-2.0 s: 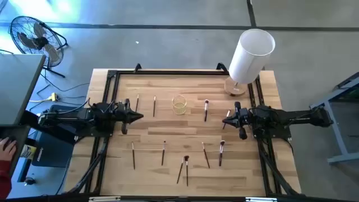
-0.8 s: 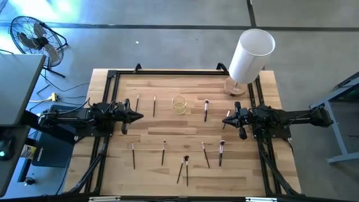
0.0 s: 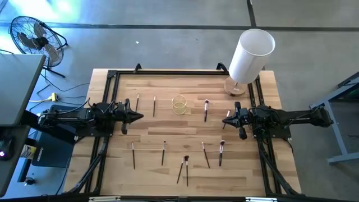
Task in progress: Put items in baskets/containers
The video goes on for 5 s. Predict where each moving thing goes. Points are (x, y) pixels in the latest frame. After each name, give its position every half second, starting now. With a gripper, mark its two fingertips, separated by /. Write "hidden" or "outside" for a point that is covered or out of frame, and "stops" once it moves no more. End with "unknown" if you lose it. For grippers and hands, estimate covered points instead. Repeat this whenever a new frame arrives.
robot's left gripper: (144, 117)/(144, 117) (144, 117)/(144, 117) (143, 114)/(143, 114) (145, 87)/(145, 88) (143, 79)/(143, 79) (136, 84)/(141, 85) (135, 89)/(140, 90) (137, 92)/(142, 92) (137, 94)/(142, 95) (138, 93)/(142, 93) (140, 91)/(140, 91)

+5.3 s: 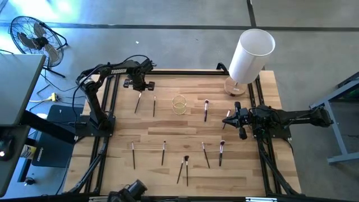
thin black makeup brush: (138, 103) (139, 98) (139, 93) (139, 89) (136, 86) (136, 86) (135, 86) (135, 85) (135, 85) (138, 90) (143, 98)
robot's left gripper: (142, 91)/(142, 91) (153, 86)/(153, 86) (156, 85)/(156, 85) (149, 80)/(150, 80) (141, 78)/(146, 80) (140, 76)/(145, 78) (141, 77)/(145, 80) (142, 78)/(145, 80) (144, 78)/(145, 78) (144, 80)/(144, 80) (149, 86)/(149, 86)

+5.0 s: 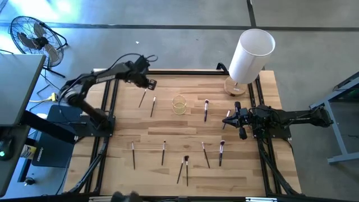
thin black makeup brush: (143, 98) (155, 105) (170, 101) (180, 98) (181, 104) stops
robot's left gripper: (149, 86)/(149, 86) (160, 94)/(160, 94) (172, 83)/(172, 83) (184, 86)/(184, 86) (187, 93)/(188, 94) (180, 89)/(183, 92) (166, 115)/(166, 115) (159, 128)/(159, 129) (146, 124)/(146, 124) (146, 117)/(146, 117) (145, 120)/(145, 120)
robot's right gripper: (223, 122)/(223, 121) (223, 122)/(223, 121) (223, 122)/(223, 121) (223, 122)/(223, 121) (223, 122)/(223, 121) (223, 122)/(223, 121) (223, 121)/(223, 121) (223, 120)/(223, 120) (213, 100)/(213, 100) (191, 92)/(191, 92) (200, 96)/(201, 95)

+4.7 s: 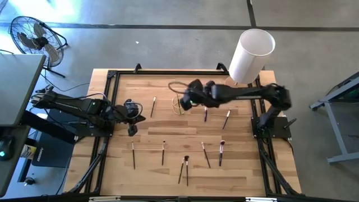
thick makeup brush with silver ferrule: (206, 111) (206, 111) (206, 111) (206, 114) (195, 109) (181, 102) (179, 105) stops
robot's left gripper: (145, 119)/(145, 119) (145, 121)/(145, 121) (145, 121)/(145, 121) (145, 121)/(145, 121) (145, 119)/(145, 119) (145, 118)/(145, 118) (146, 117)/(146, 118) (149, 115)/(151, 119) (139, 127)/(143, 128) (130, 139)/(135, 139) (129, 141)/(134, 140)
robot's right gripper: (194, 92)/(194, 92) (204, 97)/(207, 97) (207, 103)/(210, 103) (207, 106)/(208, 106) (197, 90)/(197, 90) (175, 89)/(175, 89) (173, 90)/(174, 89) (180, 89)/(184, 85) (212, 109)/(214, 107) (215, 122)/(216, 121) (214, 121)/(214, 120)

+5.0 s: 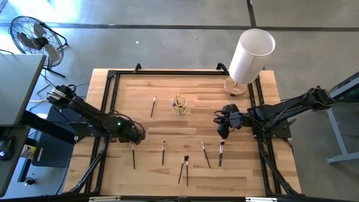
long slim makeup brush: (134, 155) (134, 155) (132, 156) hidden (176, 104) (181, 96) (183, 99) (182, 103) stops
robot's left gripper: (129, 141)/(134, 140) (131, 143)/(134, 143) (131, 141)/(132, 141) (150, 128)/(150, 128) (171, 98)/(171, 98) (182, 82)/(182, 82) (187, 90)/(187, 90) (185, 90)/(187, 94) (161, 95)/(161, 96) (143, 106)/(143, 106) (141, 106)/(141, 106)
robot's right gripper: (214, 121)/(214, 120) (213, 120)/(214, 119) (213, 120)/(213, 119) (213, 121)/(213, 121) (213, 123)/(213, 122) (211, 122)/(211, 122) (208, 118)/(208, 118) (209, 117)/(209, 117) (204, 111)/(204, 111) (225, 112)/(225, 112) (229, 115)/(233, 115)

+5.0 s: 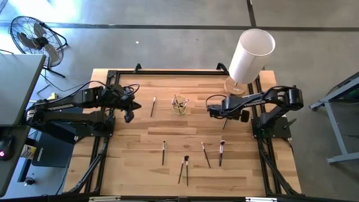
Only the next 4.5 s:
small makeup brush with silver ferrule: (227, 120) (227, 120) (227, 120) (227, 120) (227, 120) (222, 116) (210, 108) (200, 106) (189, 104) (179, 102)
robot's right gripper: (229, 115)/(233, 115) (228, 116)/(232, 116) (228, 114)/(232, 115) (228, 109)/(232, 110) (228, 111)/(230, 112) (224, 112)/(224, 112) (205, 93)/(205, 93) (191, 80)/(191, 80) (176, 80)/(176, 80) (174, 90)/(174, 90)

